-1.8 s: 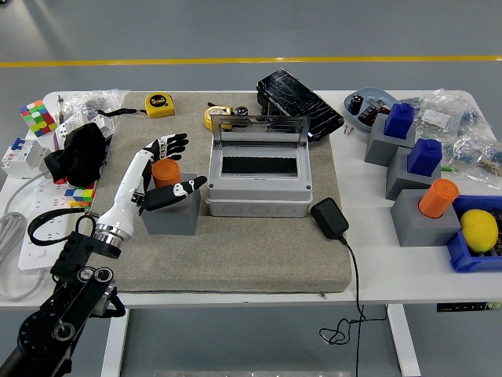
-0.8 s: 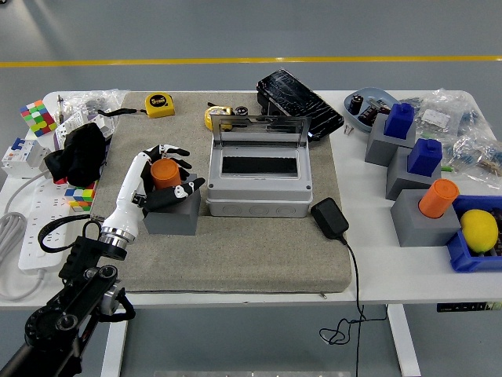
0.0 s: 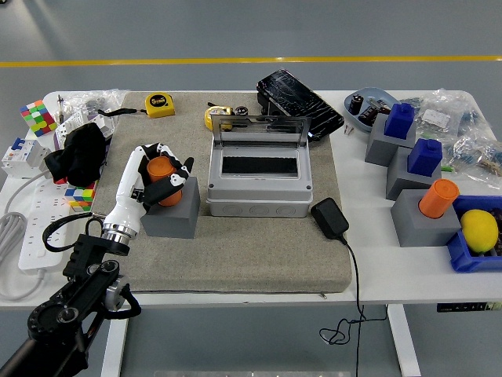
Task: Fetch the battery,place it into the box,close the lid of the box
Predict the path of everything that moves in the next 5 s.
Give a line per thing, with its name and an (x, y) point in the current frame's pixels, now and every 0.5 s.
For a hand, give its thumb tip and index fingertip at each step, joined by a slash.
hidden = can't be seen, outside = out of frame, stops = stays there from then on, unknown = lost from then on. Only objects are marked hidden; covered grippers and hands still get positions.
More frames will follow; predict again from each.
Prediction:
orange cylindrical battery: (165, 181) (217, 162) (272, 161) (256, 163) (256, 162) (258, 165) (256, 167) (256, 167) (261, 166) stops
transparent hinged box lid: (260, 130) (260, 130) (260, 130) (260, 130) (260, 129) (260, 128) (260, 129) (260, 130) (265, 141) (267, 152) (266, 159)
black and white robot hand: (191, 159)/(180, 167) (251, 154)/(238, 152) (306, 178)/(299, 142) (284, 186)/(286, 150) (284, 187)/(293, 139) (296, 186)/(310, 118) (301, 166)/(302, 98) (292, 156)/(284, 97) (305, 185)/(304, 129) (313, 201)/(315, 147) (294, 176)/(290, 123)

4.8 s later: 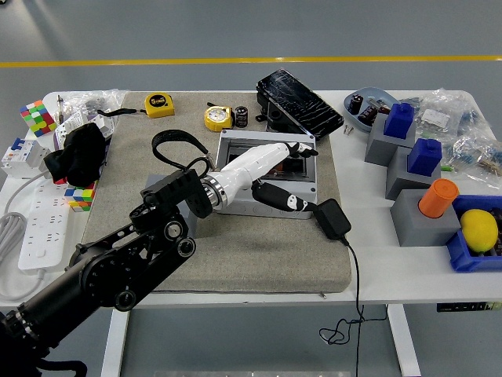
black and white robot hand: (315, 207)/(317, 153) (263, 130)/(249, 78) (139, 101)/(116, 68) (105, 106)/(79, 76) (104, 112)/(78, 83) (104, 116)/(78, 87) (106, 116)/(80, 88) (104, 113)/(77, 86) (105, 114)/(79, 87) (101, 113)/(75, 87) (100, 114)/(74, 88)

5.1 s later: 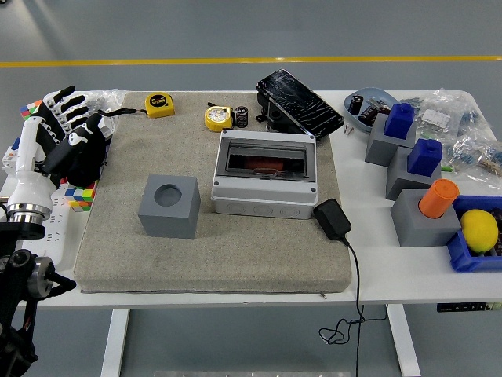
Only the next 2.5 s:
black and white robot hand: (100, 115)/(74, 88) (108, 118)/(82, 90) (112, 119)/(86, 91) stops

